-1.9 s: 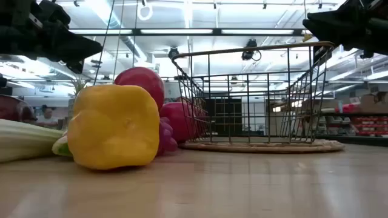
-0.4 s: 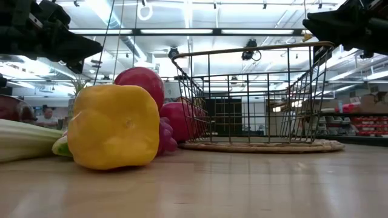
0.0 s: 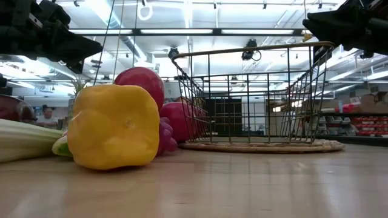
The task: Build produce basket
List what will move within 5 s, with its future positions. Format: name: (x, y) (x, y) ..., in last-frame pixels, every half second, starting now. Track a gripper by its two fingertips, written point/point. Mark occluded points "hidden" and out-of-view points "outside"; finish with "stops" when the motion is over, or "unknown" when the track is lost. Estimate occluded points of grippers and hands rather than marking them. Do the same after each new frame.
wire basket: (253, 96) (253, 96) (253, 96) (253, 96) (253, 96) (253, 96) (253, 96) (253, 96) (252, 96) (249, 102) (249, 103)
robot's left gripper: (101, 49)/(99, 47) (101, 49)/(99, 47) (101, 49)/(99, 46) (102, 48)/(100, 44) (99, 13)/(96, 10) (103, 17)/(102, 15) (98, 2)/(97, 1) outside stops
robot's right gripper: (305, 19)/(301, 24) (305, 19)/(301, 24) (305, 19)/(301, 24) (305, 19)/(301, 24) (307, 4)/(303, 9) (286, 2)/(285, 6) (237, 47)/(238, 50) (232, 88)/(233, 89) (236, 104)/(237, 103) (241, 103)/(241, 101) (229, 83)/(230, 82)

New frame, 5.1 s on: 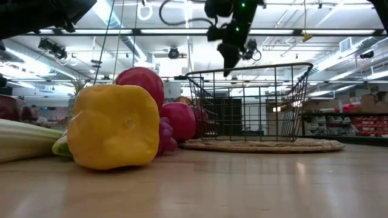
dark red apple: (139, 91) (139, 91) (139, 91) (139, 91) (139, 91) (139, 91) (140, 92) (144, 93) (146, 94) (147, 96) (129, 89)
robot's left gripper: outside outside (97, 1)/outside (100, 8)/(100, 6) (96, 5)/(94, 1) (91, 2)/outside stops
robot's right gripper: (224, 75)/(225, 75) (187, 66)/(188, 66) (150, 75)/(151, 75) (126, 50)/(127, 53) (113, 32)/(115, 42) (124, 61)/(126, 68) (129, 66)/(130, 71) (128, 77)/(130, 82) (130, 80)/(130, 81) (132, 82)/(132, 82) (131, 68)/(131, 68)

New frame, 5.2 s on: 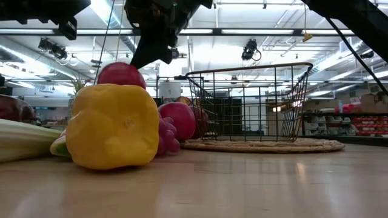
dark red apple: (121, 87) (144, 90) (144, 92) (141, 93) (140, 93) (140, 93) (139, 93) stops
robot's right gripper: (132, 66)/(132, 66) (134, 44)/(135, 45) (150, 44)/(151, 46) (159, 48)/(162, 52) (155, 79)/(156, 67) (159, 92)/(159, 75) (155, 93)/(156, 77) (155, 91)/(155, 81) (154, 90)/(154, 87) (156, 86)/(157, 86) (154, 76)/(154, 76)

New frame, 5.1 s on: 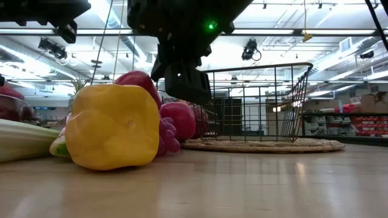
robot's right gripper: (154, 77)/(154, 76) (160, 76)/(163, 75) (159, 90)/(164, 93) (161, 76)/(165, 80) (162, 67)/(165, 72) (156, 75)/(160, 80) (155, 87)/(160, 90) (159, 93)/(162, 95) (157, 92)/(159, 94) (160, 97)/(160, 97) (156, 89)/(156, 89)

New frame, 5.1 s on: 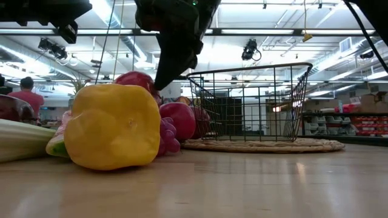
dark red apple: (136, 95) (134, 95) (133, 95) (130, 94) (132, 95) (130, 95) (129, 95) (129, 92) (137, 86) (150, 60) (164, 22)
robot's left gripper: (92, 6)/(89, 2) (92, 6)/(89, 2) (92, 6)/(89, 2) (92, 6)/(89, 2) (92, 6)/(89, 2) (92, 6)/(89, 2) (92, 6)/(89, 2) (93, 18)/(90, 14) (101, 28)/(97, 22) (102, 25)/(98, 18) (103, 18)/(99, 11)
robot's right gripper: (156, 88)/(157, 88) (155, 95)/(159, 99) (155, 96)/(159, 99) (154, 97)/(158, 99) (156, 98)/(156, 98) (150, 108)/(156, 111) (152, 110)/(153, 110) (153, 100)/(153, 100) (160, 94)/(160, 94) (174, 64)/(174, 64) (185, 26)/(185, 26)

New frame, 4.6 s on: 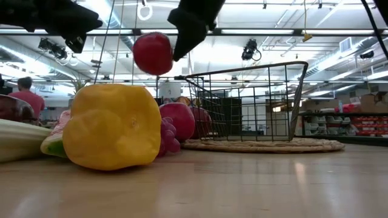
dark red apple: (153, 54) (166, 20) (176, 9) (162, 20) (132, 28) (116, 7) hidden hidden hidden hidden hidden
robot's left gripper: (102, 24)/(98, 17) (103, 18)/(99, 11) (105, 3)/outside outside outside (106, 4)/outside (106, 4)/outside (105, 9)/(101, 3) (105, 12)/(101, 6) stops
robot's right gripper: (176, 58)/(176, 58) (188, 18)/(188, 18) outside (182, 16)/(182, 16) (159, 47)/(159, 47) (138, 11)/(138, 11) outside outside outside outside outside

